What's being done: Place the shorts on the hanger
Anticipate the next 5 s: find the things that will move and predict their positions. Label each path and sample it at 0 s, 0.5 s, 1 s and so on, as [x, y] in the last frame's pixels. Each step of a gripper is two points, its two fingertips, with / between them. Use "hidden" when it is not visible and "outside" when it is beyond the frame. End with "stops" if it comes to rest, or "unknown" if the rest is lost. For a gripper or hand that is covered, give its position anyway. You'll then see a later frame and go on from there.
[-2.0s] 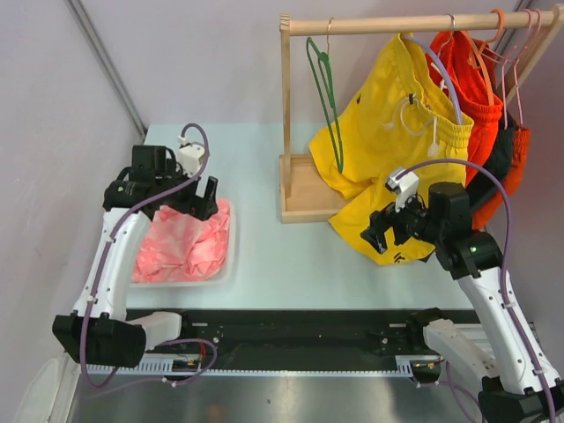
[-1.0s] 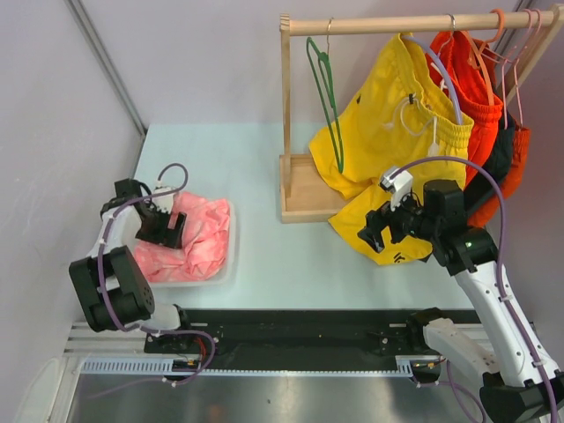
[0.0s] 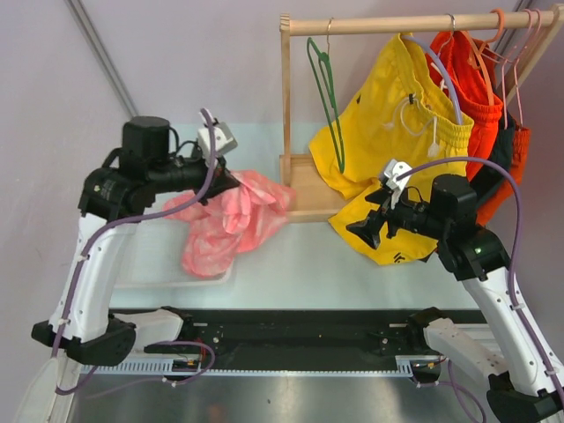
pink shorts: [230, 219] [238, 243] [241, 253] [242, 254] [243, 257] [243, 259] [243, 259] [243, 259] [243, 254] [265, 227] [282, 258]
robot's left gripper: [240, 182]/[240, 182] [270, 229]/[273, 253] [255, 232]/[257, 258] [253, 264]/[253, 264] [234, 309]/[234, 309] [227, 315]/[227, 315] [226, 316]/[226, 316] [225, 316]/[225, 316] [224, 307]/[224, 307] [236, 255]/[236, 255] [249, 260]/[249, 260]
robot's right gripper: [347, 226]/[365, 198] [350, 238]/[365, 209] [341, 250]/[352, 222] [347, 247]/[360, 220] [315, 252]/[322, 228] [249, 234]/[258, 213] [227, 226]/[231, 212] [235, 248]/[236, 233] [237, 222]/[237, 222] [304, 169]/[304, 169] [347, 230]/[347, 229]

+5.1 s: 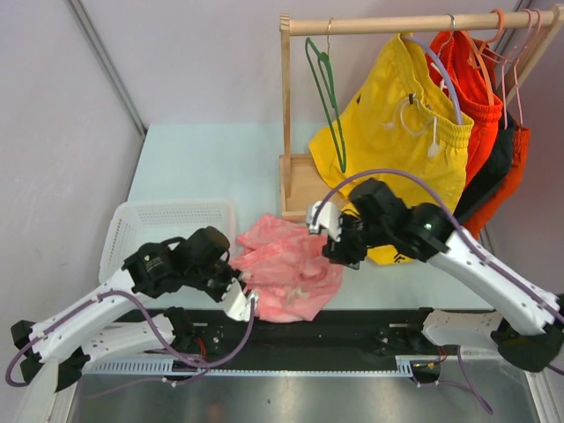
pink shorts: [286, 268] [277, 274] [277, 274] [281, 263] [296, 238] [299, 256] [297, 260] [297, 264] [297, 272] stops
green hanger: [327, 99] [327, 99] [327, 99] [326, 95] [325, 84] [326, 93] [332, 92] [329, 92] [323, 95] [334, 96] [344, 89]
robot's left gripper: [238, 280]/[238, 280] [225, 297]/[225, 297] [225, 299]/[225, 299] [231, 277]/[231, 277] [239, 214]/[239, 214] [247, 271]/[246, 273] [253, 264]/[244, 285] [263, 213]/[260, 249] [274, 176]/[281, 214] stops
robot's right gripper: [331, 260]/[334, 238] [297, 260]/[300, 238] [287, 273]/[289, 254] [334, 230]/[334, 230] [375, 202]/[375, 202] [361, 241]/[361, 241] [348, 251]/[355, 230] [343, 250]/[349, 218] [338, 115]/[365, 95] [333, 99]/[352, 87] [341, 87]/[341, 87]

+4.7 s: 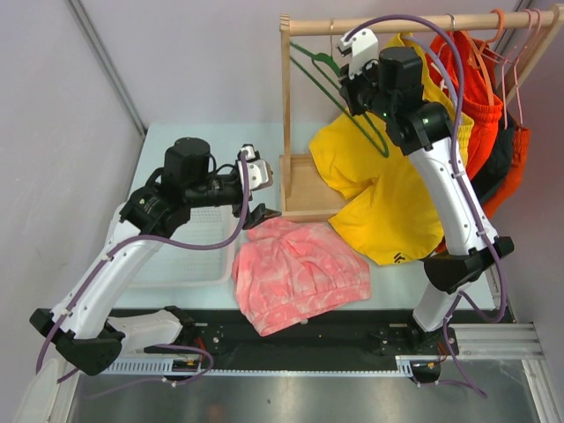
green hanger: [339, 93] [347, 87] [371, 140] [370, 216] [368, 235] [371, 234] [367, 243] [378, 261] [387, 272] [385, 271] [370, 275]
robot's left gripper: [273, 175]/[281, 212] [272, 173]/[281, 210] [273, 174]/[281, 211] [290, 181]/[288, 218] [318, 206]/[313, 231] [318, 212]/[318, 212] [282, 248]/[274, 276] [267, 310]/[257, 332] [272, 315]/[263, 339] [268, 295]/[268, 295] [262, 258]/[262, 258]
robot's right gripper: [341, 91]/[342, 90] [346, 81]/[346, 81] [377, 130]/[377, 130] [382, 225]/[382, 225] [365, 229]/[365, 229] [367, 231]/[367, 231] [369, 241]/[369, 241] [385, 277]/[385, 277] [402, 272]/[402, 272] [403, 274]/[403, 274] [387, 275]/[387, 275]

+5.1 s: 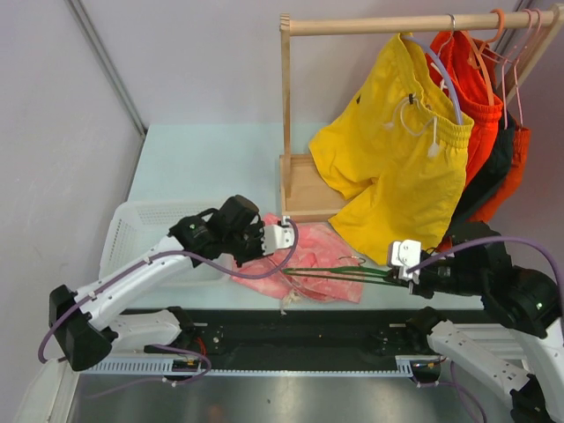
pink shorts: [297, 263] [296, 261] [296, 260] [296, 259] [295, 258] [295, 258] [295, 257] [295, 256] [293, 256] [291, 253] [291, 252]
green hanger: [367, 276] [375, 277] [383, 265] [376, 262] [370, 269] [374, 273] [378, 272] [369, 265] [339, 255] [334, 245] [336, 237]
robot's left gripper: [261, 253]/[261, 253] [262, 242]/[262, 242] [262, 239]/[262, 239] [261, 232]/[261, 232] [260, 228]/[260, 228] [259, 227]/[259, 227] [260, 228]/[260, 228] [262, 224]/[262, 224] [263, 227]/[263, 227] [263, 226]/[263, 226] [274, 212]/[274, 212]
robot's right gripper: [384, 275]/[384, 275] [382, 275]/[382, 275] [388, 257]/[388, 257] [385, 257]/[385, 257] [372, 267]/[372, 267] [380, 269]/[380, 269] [385, 268]/[385, 268] [372, 260]/[372, 260] [347, 250]/[347, 250] [353, 242]/[353, 242] [349, 241]/[349, 241]

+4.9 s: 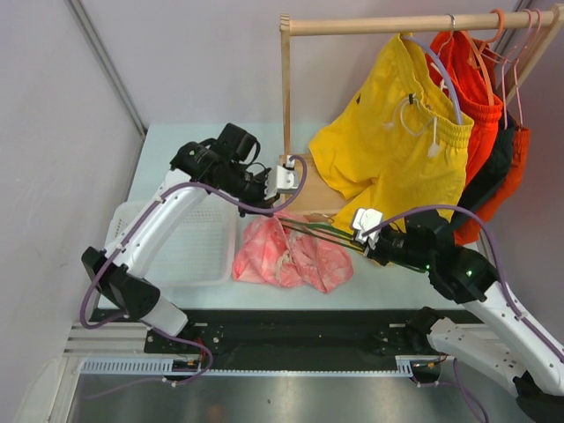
pink shorts: [291, 252] [290, 252] [290, 252] [290, 253] [289, 253] [284, 252] [281, 251] [282, 250] [282, 249] [281, 249] [275, 249]
green hanger: [337, 237] [332, 236] [327, 235] [319, 237] [312, 235] [307, 216] [302, 201] [303, 193] [304, 187] [301, 184] [300, 183]
robot's left gripper: [273, 215]/[273, 215] [277, 216]/[277, 216] [277, 217]/[277, 217] [267, 196]/[267, 219] [257, 214]/[254, 241] [266, 228]/[266, 229] [258, 216]/[258, 217] [263, 213]/[263, 214] [266, 213]/[266, 214] [262, 212]/[263, 212] [261, 211]/[262, 212]
robot's right gripper: [351, 240]/[351, 240] [336, 237]/[336, 237] [338, 236]/[338, 236] [322, 238]/[322, 238] [321, 236]/[321, 236] [320, 238]/[324, 226] [337, 260]/[346, 236] [303, 286]/[311, 259] [303, 288]/[312, 262] [321, 266]/[325, 257] [340, 249]/[344, 243]

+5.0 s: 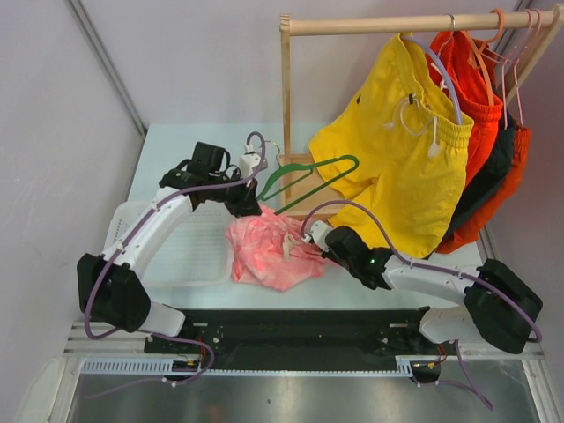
pink shorts: [274, 249] [278, 244] [277, 249] [275, 246] [277, 243] [280, 241] [283, 238] [291, 237] [298, 238] [316, 221] [352, 210]
green hanger: [300, 183] [284, 182] [275, 214] [270, 218] [275, 215] [281, 209] [287, 204] [295, 200] [300, 198] [323, 181] [363, 174]
robot's left gripper: [260, 211]/[261, 212] [241, 212]/[241, 212] [228, 227]/[228, 228] [224, 222]/[224, 223] [241, 217]/[241, 218] [242, 222]/[242, 223] [247, 214]/[247, 215] [256, 212]/[256, 213] [258, 210]/[258, 211] [261, 146]/[268, 173] [245, 139]/[259, 164]
robot's right gripper: [342, 248]/[344, 244] [353, 225]/[353, 225] [358, 215]/[358, 215] [360, 215]/[360, 215] [348, 208]/[348, 208] [347, 192]/[366, 172] [327, 218]/[337, 193] [308, 199]/[316, 177] [305, 199]/[306, 195] [332, 164]/[332, 164] [371, 168]/[371, 168]

